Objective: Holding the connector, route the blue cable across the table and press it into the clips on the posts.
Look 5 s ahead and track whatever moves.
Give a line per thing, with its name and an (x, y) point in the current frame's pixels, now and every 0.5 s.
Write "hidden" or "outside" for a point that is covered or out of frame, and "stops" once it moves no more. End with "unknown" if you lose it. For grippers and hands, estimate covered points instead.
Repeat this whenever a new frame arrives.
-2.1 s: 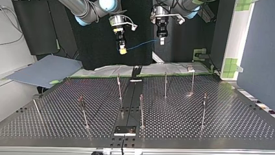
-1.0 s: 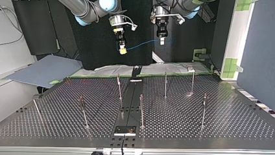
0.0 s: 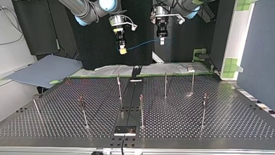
blue cable with connector: (149, 42) (148, 42) (148, 42) (149, 41) (149, 39) (149, 39) (149, 39) (153, 42) (157, 46) (165, 52) (174, 55)
robot's left gripper: (162, 44) (162, 44) (162, 44) (162, 44) (162, 43) (162, 43) (162, 43) (160, 41) (173, 46) (187, 58) (191, 61)
robot's right gripper: (124, 51) (124, 51) (124, 51) (124, 51) (125, 47) (125, 47) (125, 47) (127, 53) (135, 59) (139, 61) (146, 65)

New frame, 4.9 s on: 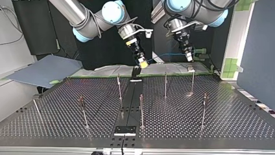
blue cable with connector: (173, 54) (181, 58) (187, 67) (192, 74) (195, 80) (199, 88) (201, 94) (202, 96) (201, 95) (200, 95) (201, 100)
robot's left gripper: (190, 60) (202, 63) (205, 75) (209, 81) (211, 87) (223, 95) (224, 100) (224, 102) (224, 101) (223, 103) (227, 113)
robot's right gripper: (145, 64) (151, 68) (154, 75) (159, 80) (163, 89) (167, 98) (170, 105) (169, 105) (170, 103) (167, 103) (164, 107)

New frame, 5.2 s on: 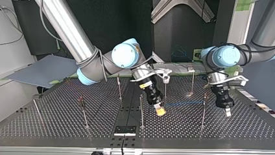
blue cable with connector: (201, 101) (201, 100) (201, 99) (200, 97) (200, 95) (199, 95) (198, 95) stops
robot's left gripper: (229, 116) (230, 113) (222, 108) (221, 102) (217, 92) (211, 81) (203, 81) (191, 89) (183, 94) (195, 97) (196, 100)
robot's right gripper: (161, 109) (163, 108) (164, 102) (161, 101) (161, 101) (160, 100) (158, 101) (157, 101) stops

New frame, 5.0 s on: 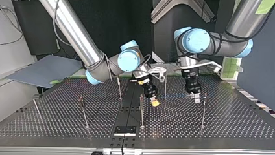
blue cable with connector: (196, 95) (196, 97) (195, 97) (195, 93) (192, 85) (187, 76) (183, 70) (183, 70) (183, 72) (184, 76) (185, 80)
robot's left gripper: (196, 100) (192, 104) (191, 104) (193, 100) (192, 92) (184, 79) (179, 68) (175, 70) (175, 75) (177, 80) (180, 89)
robot's right gripper: (156, 100) (157, 101) (156, 103) (156, 101) (154, 92) (151, 84) (148, 76) (146, 73) (144, 76) (142, 78) (138, 81)

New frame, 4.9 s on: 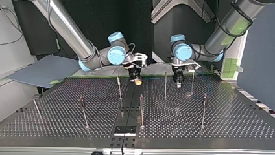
blue cable with connector: (185, 80) (184, 81) (183, 79) (183, 77) (182, 75) (180, 74) (178, 74) stops
robot's left gripper: (179, 87) (184, 92) (181, 90) (178, 84) (175, 76) (168, 70) (155, 72) (152, 72) (151, 77) stops
robot's right gripper: (139, 80) (135, 84) (134, 85) (135, 84) (135, 82) (135, 80) (133, 78) stops

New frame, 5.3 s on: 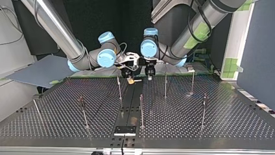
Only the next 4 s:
blue cable with connector: (176, 75) (176, 76) (175, 76) (172, 77) (170, 81) (168, 88) (167, 95) (165, 100) (164, 100)
robot's left gripper: (150, 80) (149, 84) (150, 86) (152, 87) (153, 93) (157, 99) (155, 107) (161, 118) (157, 114)
robot's right gripper: (132, 79) (130, 84) (127, 90) (122, 95) (120, 96) (118, 98) (116, 101) (108, 107) (104, 108)

